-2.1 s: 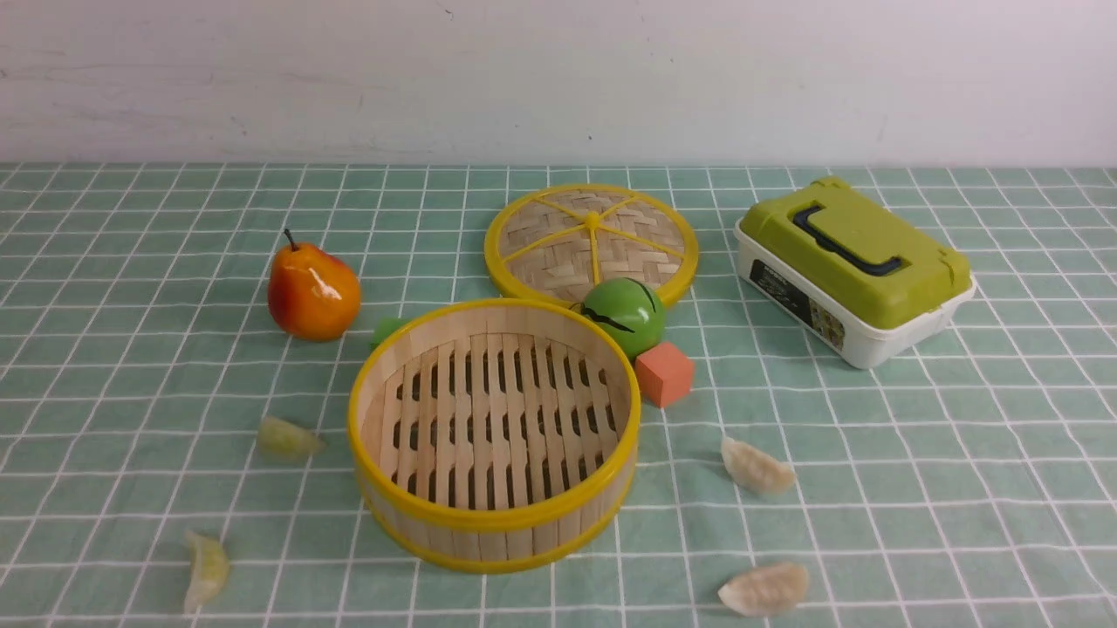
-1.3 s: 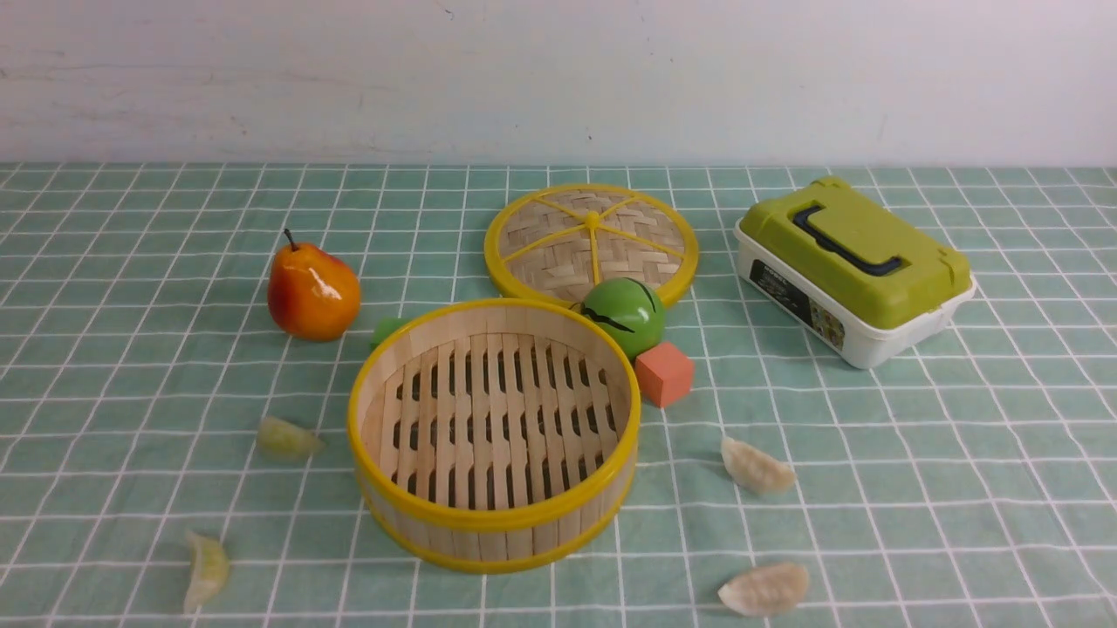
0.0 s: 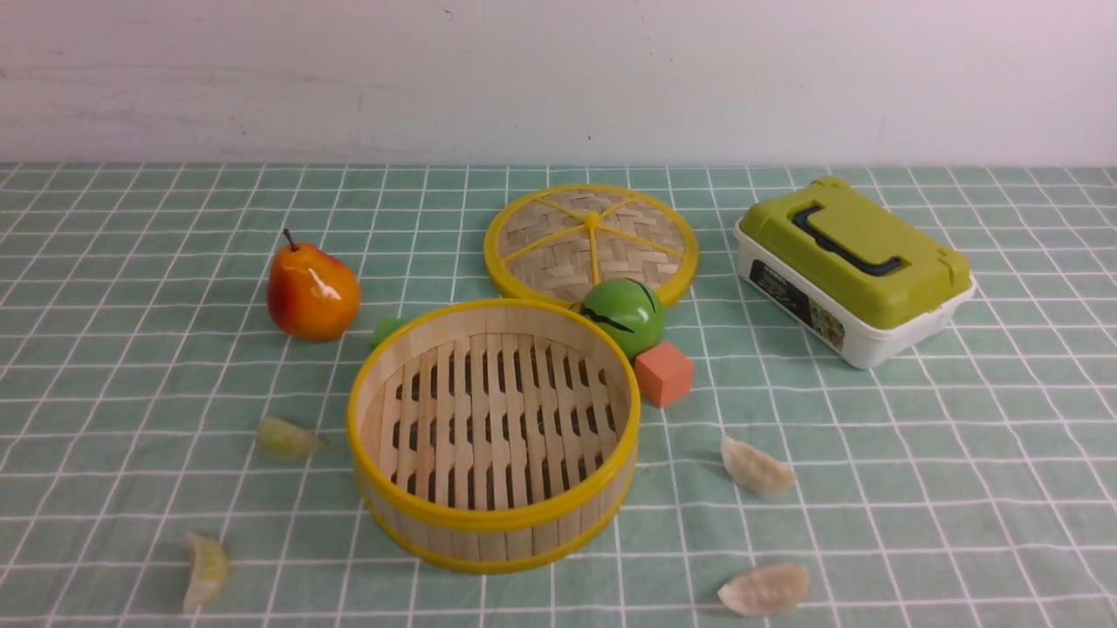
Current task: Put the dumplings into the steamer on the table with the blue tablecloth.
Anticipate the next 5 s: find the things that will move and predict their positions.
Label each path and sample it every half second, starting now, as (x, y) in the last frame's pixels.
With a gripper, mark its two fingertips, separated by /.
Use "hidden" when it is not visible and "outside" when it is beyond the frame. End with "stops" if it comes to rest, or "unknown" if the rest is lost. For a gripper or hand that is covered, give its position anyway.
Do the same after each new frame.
pale green dumpling: (206, 570) (206, 570) (206, 570) (206, 570) (208, 573) (352, 424) (462, 365) (480, 402) stops
pale green dumpling: (288, 438) (288, 438) (288, 438) (288, 438) (288, 438) (288, 438) (288, 438) (288, 438) (288, 438) (287, 439) (302, 394)
robot's left gripper: outside outside (74, 433)/(74, 433) (197, 507)/(226, 502) (190, 579)/(247, 570) (304, 391)/(335, 384) (476, 396)/(503, 389) (406, 356)/(473, 351) (243, 362)/(311, 342) (248, 437)/(304, 402) (262, 436)/(292, 423)
robot's right gripper: outside outside (1106, 510)/(1108, 510) (924, 590)/(926, 589) (911, 587)/(914, 587) (904, 576)/(910, 574) (906, 603)/(913, 601) (903, 604)/(911, 603) (900, 601)/(911, 598) (890, 593)/(902, 592) (885, 595)/(899, 593)

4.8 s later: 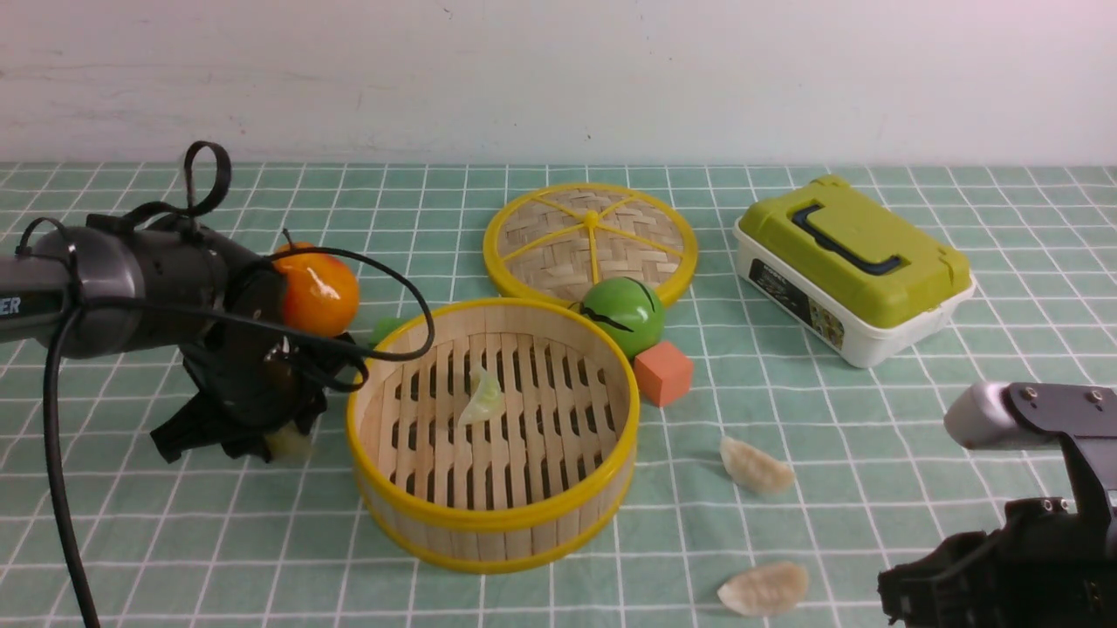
pale green dumpling: (286, 440) (326, 326) hidden hidden hidden (543, 394) (543, 394) hidden hidden hidden (543, 394)
white dumpling: (756, 466) (756, 466) (756, 466) hidden hidden (720, 455) (542, 403) hidden (487, 440) stops
robot's left gripper: (269, 446)/(300, 428) (320, 314)/(353, 305) (529, 388)/(558, 392) (516, 323)/(567, 330) (315, 179)/(333, 182) (91, 582)/(102, 586) (98, 619)/(112, 621) (106, 616)/(120, 619) (110, 610)/(126, 613) (109, 607)/(128, 610) (112, 602)/(132, 605)
robot's right gripper: (885, 593)/(898, 592) (884, 594)/(899, 593) (885, 594)/(900, 592) (876, 577)/(905, 565) (751, 442)/(796, 409) (739, 475)/(764, 461) (532, 354)/(561, 346) (457, 435)/(487, 417) (457, 443)/(491, 421) (478, 396)/(514, 370) (784, 546)/(817, 511)

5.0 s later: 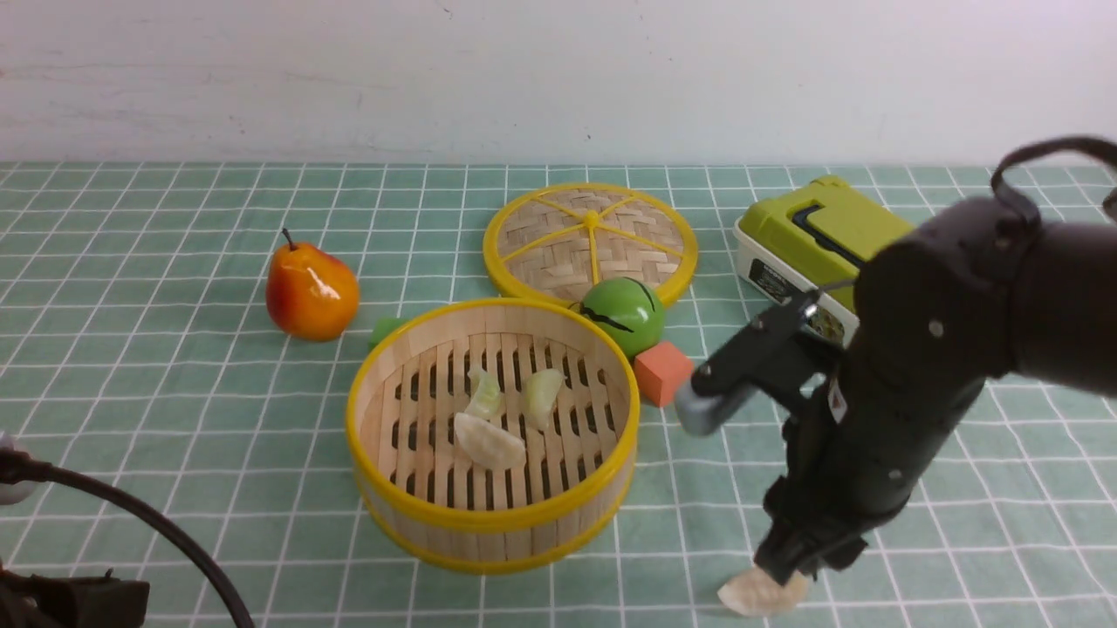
white dumpling: (764, 590) hidden hidden (628, 426) (572, 434) (518, 456) (532, 439) (539, 434) stops
robot's right gripper: (784, 546)/(817, 511) (741, 594)/(761, 553) outside/(764, 601) (654, 463)/(677, 444) (540, 416)/(562, 404) (514, 445)/(517, 444) (528, 432)/(529, 432) (494, 394)/(497, 393) (448, 446)/(452, 442) (564, 252)/(570, 244) outside

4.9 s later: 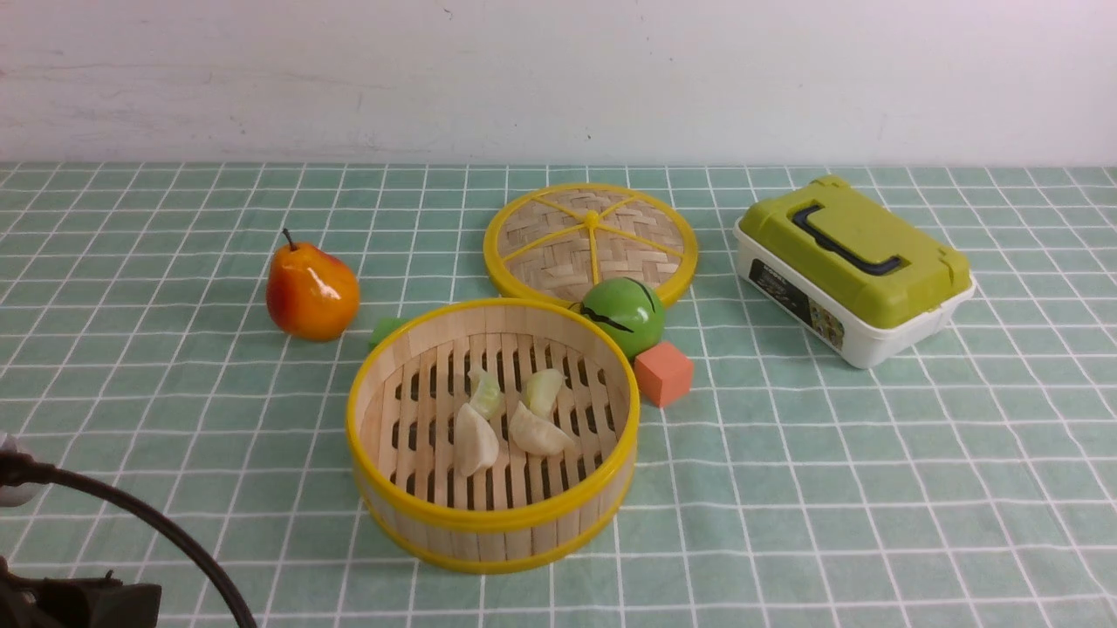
robot's left gripper: (113, 602)/(147, 608) (111, 601)/(148, 607) (109, 602)/(148, 609) (108, 602)/(149, 609) (106, 601)/(150, 609) (104, 601)/(152, 609) (104, 601)/(152, 609) (105, 615)/(152, 624) outside outside outside
robot's right gripper: outside (1087, 440)/(1089, 439) (1085, 455)/(1088, 454) outside outside outside stops

